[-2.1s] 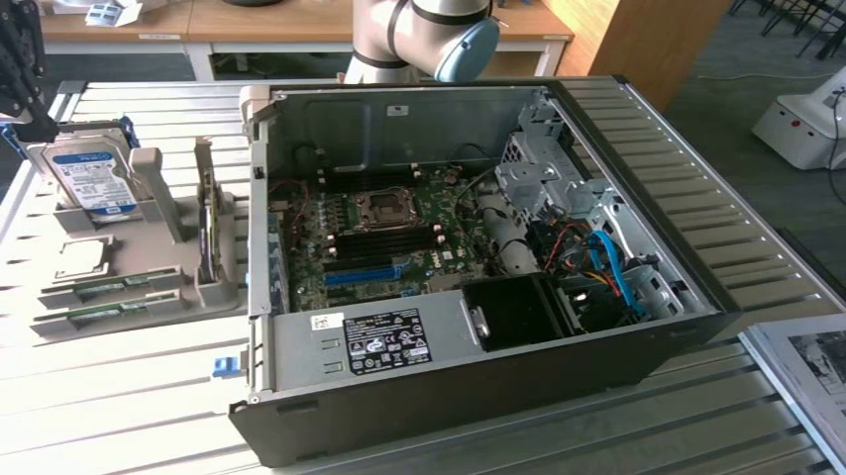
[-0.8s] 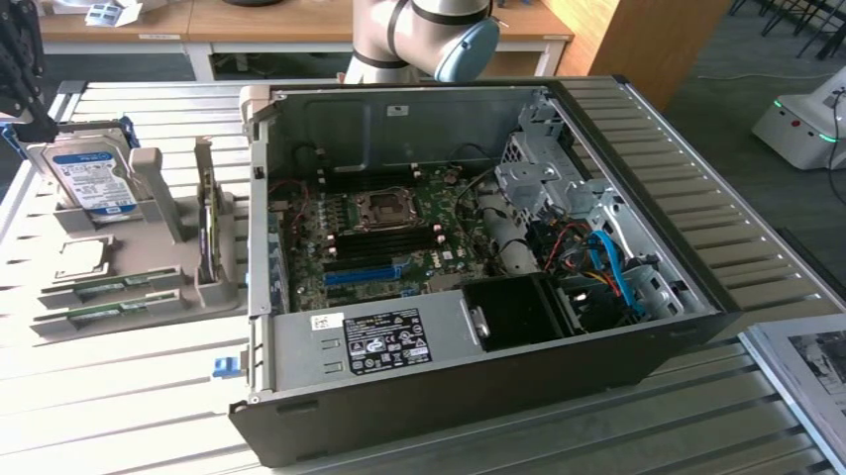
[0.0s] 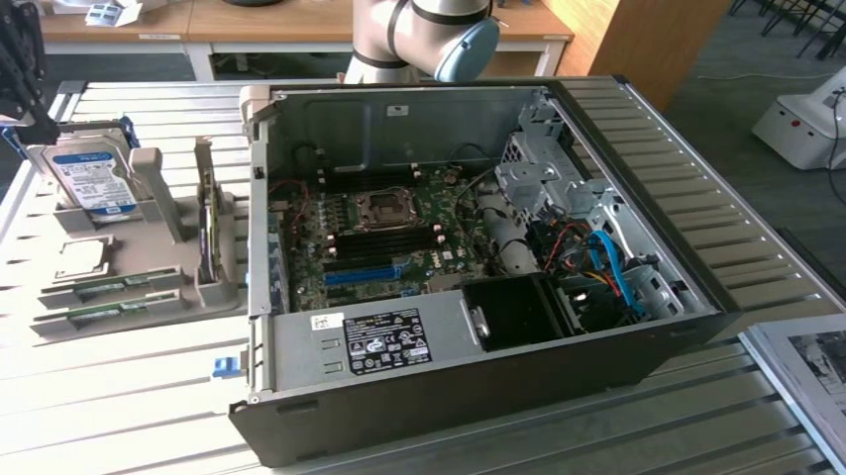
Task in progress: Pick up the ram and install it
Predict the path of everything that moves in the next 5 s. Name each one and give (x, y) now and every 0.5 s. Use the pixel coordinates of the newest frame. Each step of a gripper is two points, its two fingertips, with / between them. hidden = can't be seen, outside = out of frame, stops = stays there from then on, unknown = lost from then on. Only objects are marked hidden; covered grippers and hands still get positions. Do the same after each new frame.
black robot gripper: (40, 142)/(52, 131) (42, 147)/(53, 134) (43, 151)/(55, 138) (45, 156)/(57, 142) (46, 158)/(58, 144) (46, 158)/(58, 144) (46, 158)/(58, 144) (47, 162)/(59, 144) (48, 165)/(61, 145) stops

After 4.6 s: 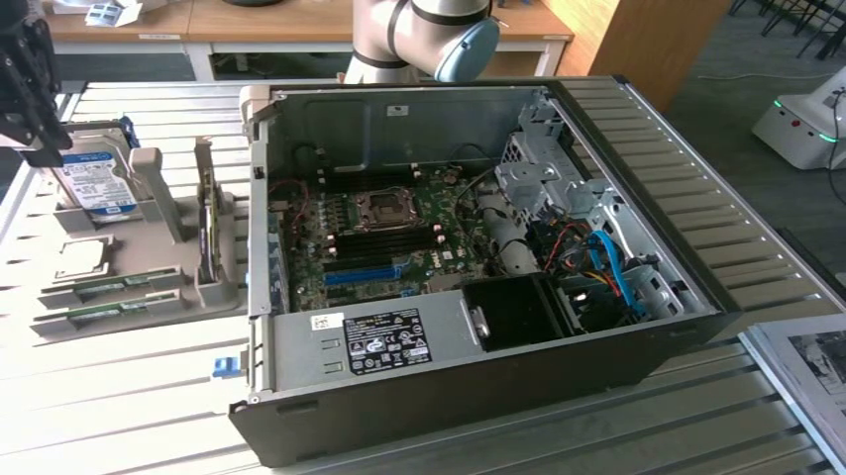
black robot gripper: (48, 166)/(61, 146) (50, 170)/(63, 151) (53, 175)/(66, 155) (55, 179)/(69, 160) (59, 184)/(72, 165) (62, 189)/(75, 169) (64, 192)/(77, 172) (67, 195)/(79, 175) stops

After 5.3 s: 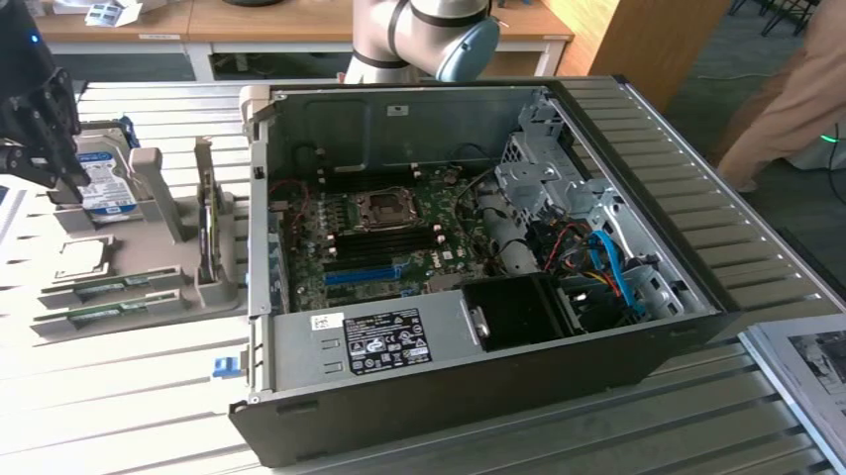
black robot gripper: (67, 203)/(79, 183) (63, 213)/(76, 193) (61, 220)/(74, 199) (61, 220)/(74, 200) (61, 221)/(75, 201) (63, 224)/(76, 203) (66, 226)/(78, 205) (67, 229)/(80, 208) (69, 232)/(82, 212) (72, 235)/(84, 215) (74, 237)/(86, 218)

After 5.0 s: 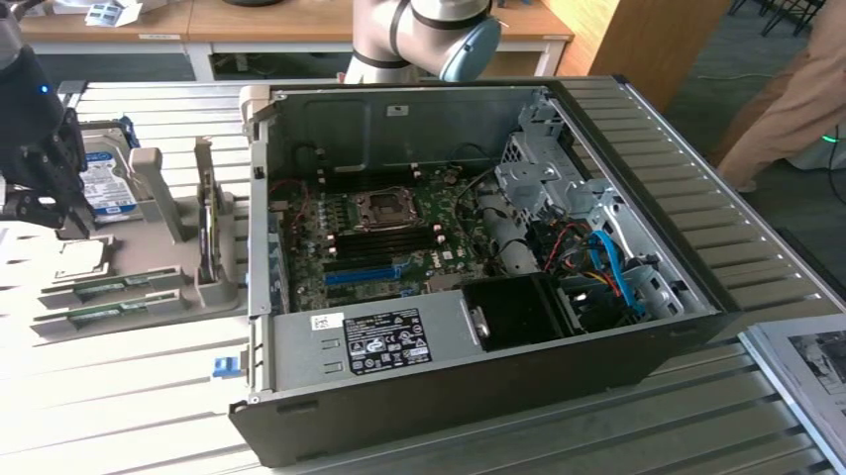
black robot gripper: (74, 237)/(86, 218) (77, 241)/(89, 222) (79, 244)/(90, 224) (80, 247)/(92, 227) (82, 249)/(94, 228) (84, 252)/(96, 232) (87, 255)/(98, 235) (89, 258)/(100, 238) (91, 260)/(102, 241) stops

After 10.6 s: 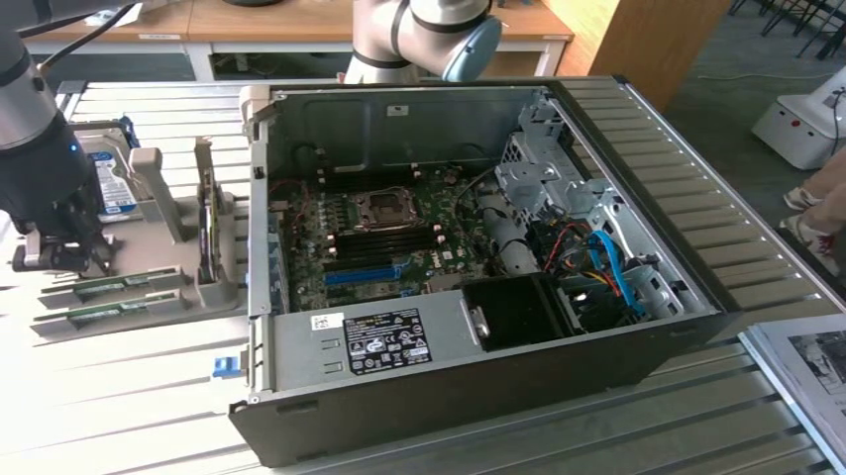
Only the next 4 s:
black robot gripper: (95, 277)/(104, 259) (100, 276)/(108, 257) (104, 276)/(112, 256) (104, 276)/(112, 256) (105, 276)/(113, 257) (106, 277)/(114, 259) (108, 280)/(115, 261) stops

